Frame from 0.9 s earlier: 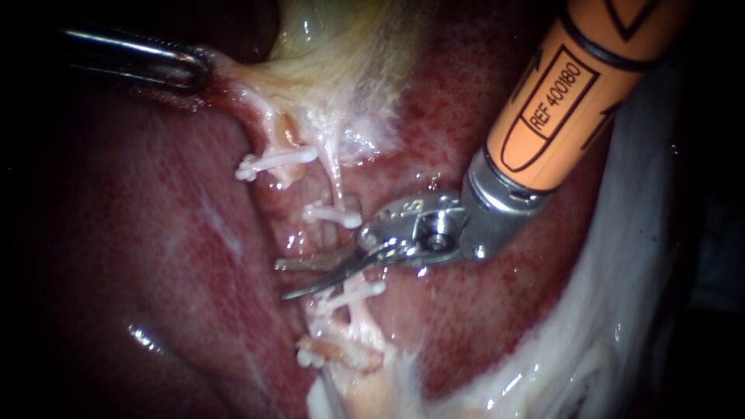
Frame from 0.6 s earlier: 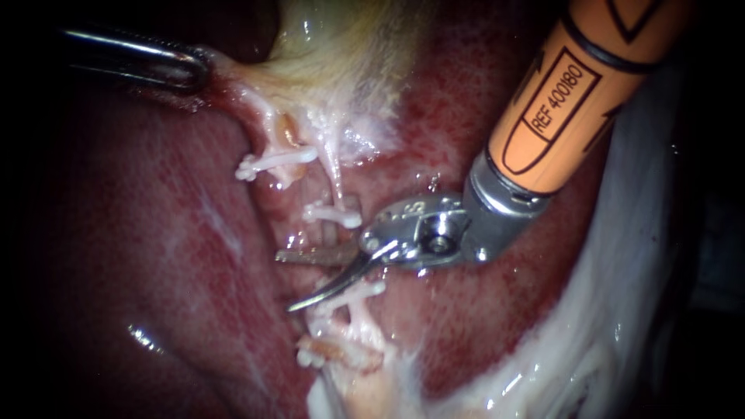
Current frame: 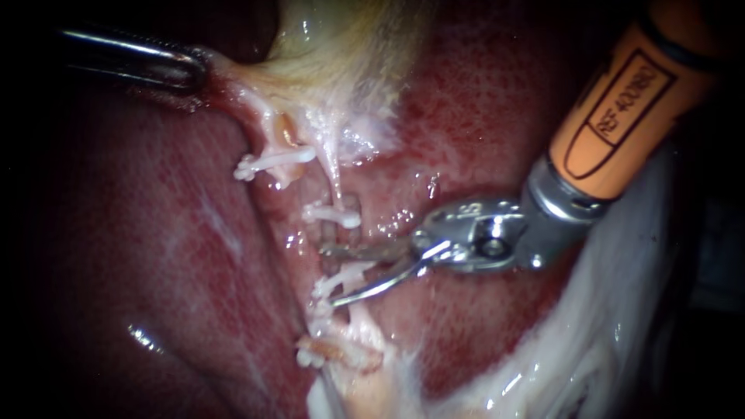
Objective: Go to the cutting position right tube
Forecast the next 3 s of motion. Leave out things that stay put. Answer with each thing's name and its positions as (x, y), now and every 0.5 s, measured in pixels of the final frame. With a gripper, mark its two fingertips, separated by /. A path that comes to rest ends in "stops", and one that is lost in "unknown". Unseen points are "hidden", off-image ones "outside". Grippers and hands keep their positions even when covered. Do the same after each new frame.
thin tube with white clips: (346, 242) (346, 242) (346, 242) (339, 244) (332, 245) (330, 247) (326, 251)
right gripper: (319, 250)/(332, 304) (354, 227)/(365, 276) (348, 232)/(345, 274) (312, 237)/(317, 279) (275, 242)/(289, 283) (262, 245)/(277, 285) (253, 251)/(268, 294)

